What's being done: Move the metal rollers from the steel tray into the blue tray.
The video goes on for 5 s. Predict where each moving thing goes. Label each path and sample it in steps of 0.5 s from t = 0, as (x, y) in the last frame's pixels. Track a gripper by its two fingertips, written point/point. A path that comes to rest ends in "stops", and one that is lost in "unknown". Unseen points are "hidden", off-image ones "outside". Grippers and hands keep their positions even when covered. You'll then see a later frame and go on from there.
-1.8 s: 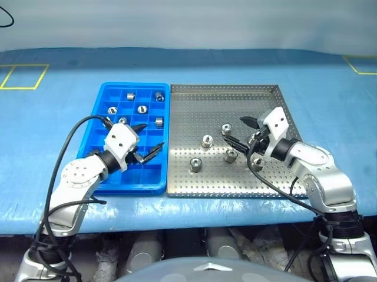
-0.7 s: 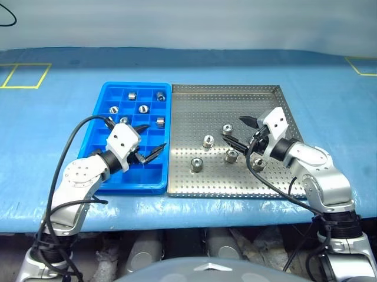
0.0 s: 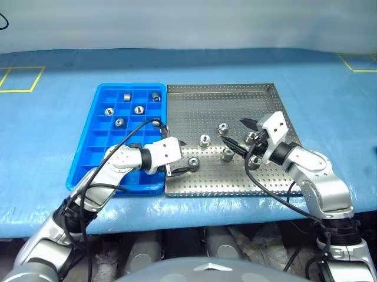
metal roller: (193, 164) (193, 163) (191, 162) (189, 161) (191, 164) (193, 164) (194, 163) (195, 163) (196, 163) (196, 159) (151, 140)
metal roller: (204, 140) (203, 140) (201, 140) (196, 140) (195, 140) (195, 140) (195, 140) (196, 139) (197, 139) (196, 139) (200, 140)
metal roller: (227, 155) (226, 154) (223, 153) (219, 153) (217, 152) (217, 152) (217, 152) (219, 152) (219, 152) (219, 152) (222, 154)
metal roller: (223, 128) (222, 128) (219, 128) (214, 127) (212, 127) (212, 127) (212, 127) (214, 126) (214, 126) (214, 126) (218, 127)
metal roller: (250, 138) (249, 138) (246, 137) (242, 135) (240, 135) (240, 135) (240, 135) (242, 135) (242, 135) (242, 134) hidden
metal roller: (254, 162) (253, 161) (250, 160) (245, 159) (244, 158) (244, 158) (244, 158) (246, 158) (246, 158) (246, 158) hidden
left gripper: (187, 144)/(193, 168) (189, 149)/(193, 169) (189, 153)/(191, 168) (188, 155)/(188, 167) (188, 159)/(188, 169) (188, 161)/(189, 170) (189, 159)/(190, 170) (194, 158)/(194, 170) (196, 157)/(197, 169) (196, 153)/(196, 165) (148, 134)/(153, 147)
right gripper: (239, 120)/(220, 136) (240, 120)/(221, 136) (240, 120)/(220, 136) (240, 120)/(220, 135) (240, 120)/(220, 135) (240, 119)/(220, 135) (240, 118)/(220, 133) (240, 117)/(220, 132) (241, 117)/(221, 132) (240, 117)/(219, 133) (216, 136)/(202, 156)

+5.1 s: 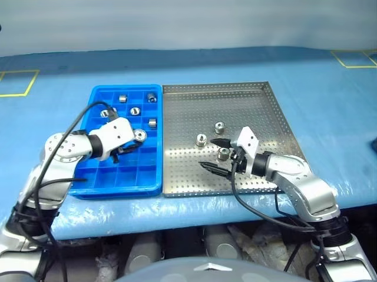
metal roller: (140, 136) (122, 131) (109, 129) (98, 132) hidden hidden hidden (72, 155) (73, 155) (73, 155) hidden
metal roller: (201, 140) (206, 141) (209, 141) (209, 141) (210, 142) (212, 142) (201, 140) (185, 139) (182, 138) (180, 136) (141, 120)
metal roller: (223, 154) (228, 156) (231, 157) (230, 157) (232, 157) (234, 157) (223, 154) (208, 149) (205, 149) (206, 149) (213, 150)
metal roller: (219, 127) (225, 129) (228, 130) (228, 130) (230, 130) (232, 130) (219, 128) (202, 125) (199, 124) (199, 124) (207, 125)
metal roller: hidden hidden (257, 140) (257, 140) (259, 141) (261, 141) hidden (226, 129) (226, 129) (226, 129) (234, 132)
metal roller: hidden hidden hidden hidden hidden hidden hidden (232, 152) (232, 152) (232, 152) (239, 156)
left gripper: (137, 130)/(142, 143) (119, 126)/(125, 138) (106, 124)/(113, 136) (95, 126)/(103, 138) (122, 115)/(133, 131) (149, 103)/(164, 123) (173, 110)/(185, 131) (184, 123)/(192, 143) (186, 130)/(190, 142) (184, 130)/(187, 140) (144, 112)/(151, 124)
right gripper: (210, 141)/(198, 162) (207, 145)/(197, 168) (205, 147)/(196, 170) (204, 145)/(196, 169) (208, 142)/(198, 165) (212, 139)/(201, 162) (223, 138)/(209, 159) (232, 140)/(215, 160) (232, 138)/(215, 157) (228, 136)/(212, 157) (214, 137)/(201, 159)

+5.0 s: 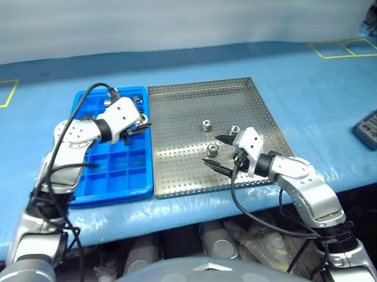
metal roller: hidden (114, 132) (114, 132) (114, 132) hidden hidden (63, 163) (61, 164) (60, 165) hidden hidden
metal roller: (141, 120) (90, 150) (95, 157) (100, 164) (98, 171) (76, 188) (60, 202) (59, 205) (62, 202) (72, 192) (83, 182)
metal roller: (213, 150) hidden hidden hidden hidden hidden (197, 147) (198, 147) (177, 141) (128, 126) (114, 143)
metal roller: (207, 125) (237, 131) hidden hidden (236, 132) hidden (189, 123) hidden hidden (201, 124) (215, 126)
metal roller: (234, 132) (264, 143) (264, 144) (265, 144) (259, 142) (234, 133) (215, 126) (214, 126) (218, 127) (229, 129) hidden
metal roller: (239, 156) hidden hidden hidden hidden hidden (222, 148) (221, 147) (225, 148) (234, 152) hidden
left gripper: (144, 112)/(151, 124) (90, 143)/(100, 153) (100, 133)/(116, 147) (111, 123)/(131, 141) (149, 114)/(168, 137) (183, 129)/(194, 153) (201, 139)/(207, 162) (199, 141)/(203, 157) (178, 135)/(182, 148) (128, 120)/(136, 133) (113, 136)/(121, 149)
right gripper: (214, 137)/(201, 159) (196, 139)/(187, 163) (199, 139)/(189, 162) (201, 138)/(191, 162) (213, 137)/(201, 160) (237, 140)/(221, 162) (251, 141)/(232, 162) (248, 140)/(230, 161) (239, 138)/(222, 159) (223, 139)/(209, 161) (220, 139)/(207, 162)

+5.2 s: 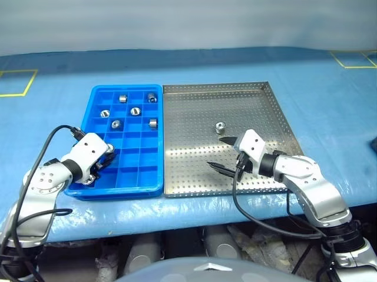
metal roller: hidden (98, 140) hidden (95, 141) (96, 140) (95, 141) (100, 138) (109, 134) (115, 131) stops
metal roller: (88, 179) (89, 177) (90, 177) hidden hidden hidden hidden (98, 169) (102, 165) (103, 164) hidden
metal roller: (108, 149) (112, 156) hidden hidden hidden hidden hidden (122, 156) (127, 153) stops
metal roller: (220, 127) (221, 128) (221, 128) (219, 128) (220, 128) (220, 127) (198, 123) (163, 120) (147, 129) (146, 129) (150, 133)
metal roller: hidden hidden hidden hidden hidden hidden hidden (260, 142) (265, 146) stops
metal roller: hidden hidden (253, 162) (250, 160) (249, 161) (249, 161) hidden hidden (268, 171) stops
left gripper: (107, 143)/(115, 155) (104, 141)/(118, 158) (140, 123)/(157, 140) (165, 131)/(178, 151) (165, 135)/(178, 155) (164, 136)/(178, 156) (139, 141)/(156, 159) (105, 148)/(128, 164) (103, 154)/(128, 168) (103, 153)/(128, 166) (117, 142)/(141, 157)
right gripper: (219, 139)/(206, 162) (219, 138)/(207, 161) (233, 116)/(214, 130) (227, 114)/(207, 124) (223, 118)/(205, 128) (223, 119)/(211, 127) (199, 115)/(188, 125) (163, 112)/(154, 125) (148, 122)/(140, 135) (149, 119)/(139, 132) (158, 106)/(145, 122)

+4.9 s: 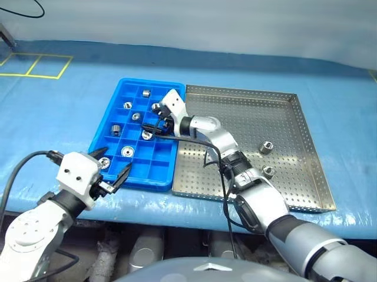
metal roller: (116, 130) (103, 136) (88, 144) (87, 145) (90, 143) (98, 138) (115, 130) (117, 129) (116, 130) (115, 130) (101, 137)
metal roller: (104, 163) hidden (80, 181) (78, 182) (81, 179) hidden (103, 163) (104, 162) (103, 163) (103, 164) hidden
metal roller: (127, 152) hidden hidden (102, 164) (105, 163) (113, 159) (127, 152) (128, 151) (128, 151) hidden hidden
metal roller: (147, 135) (139, 137) (125, 141) (124, 141) (127, 140) (135, 138) (148, 133) (151, 133) (150, 133) (148, 133) (136, 137)
metal roller: (266, 147) (254, 142) (239, 135) (241, 134) (241, 133) (193, 126) (150, 137) (142, 155) (142, 163) (141, 167) hidden
metal roller: (268, 172) (257, 166) (243, 158) (242, 157) (246, 160) hidden (270, 175) (269, 175) (269, 175) hidden (257, 167)
left gripper: (108, 147)/(131, 163) (148, 137)/(168, 155) (187, 132)/(202, 152) (184, 135)/(199, 154) (183, 135)/(198, 155) (141, 145)/(157, 163) (98, 163)/(124, 176) (96, 163)/(121, 176) (112, 152)/(135, 167) (148, 136)/(167, 153) (171, 131)/(188, 151)
right gripper: (154, 109)/(141, 126) (201, 112)/(186, 123) (254, 119)/(237, 126) (245, 123)/(229, 130) (244, 125)/(232, 132) (195, 118)/(185, 127) (150, 130)/(142, 142) (142, 147)/(135, 160) (157, 143)/(148, 156) (196, 118)/(181, 131) (228, 130)/(213, 141)

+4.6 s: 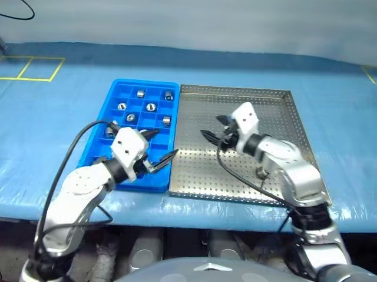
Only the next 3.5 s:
metal roller: (110, 132) (99, 138) (88, 144) (85, 145) (90, 143) (98, 138) (106, 134) (115, 130)
metal roller: hidden hidden (101, 165) (101, 165) hidden hidden hidden (127, 152)
metal roller: (144, 135) (134, 138) (123, 141) (122, 142) (125, 140) (132, 138) (140, 136) (148, 133)
metal roller: (263, 172) (256, 166) (248, 160) (245, 157) (218, 137) (192, 132) (178, 142) (163, 153)
left gripper: (160, 130)/(178, 149) (174, 131)/(190, 152) (187, 133)/(202, 155) (189, 134)/(203, 155) (163, 139)/(179, 158) (141, 144)/(160, 161) (133, 145)/(153, 161) (125, 146)/(146, 161)
right gripper: (216, 117)/(200, 130) (231, 133)/(216, 144) (247, 148)/(232, 157) (250, 152)/(236, 159) (221, 131)/(209, 139) (194, 120)/(182, 132) (179, 123)/(168, 138) (165, 126)/(154, 145)

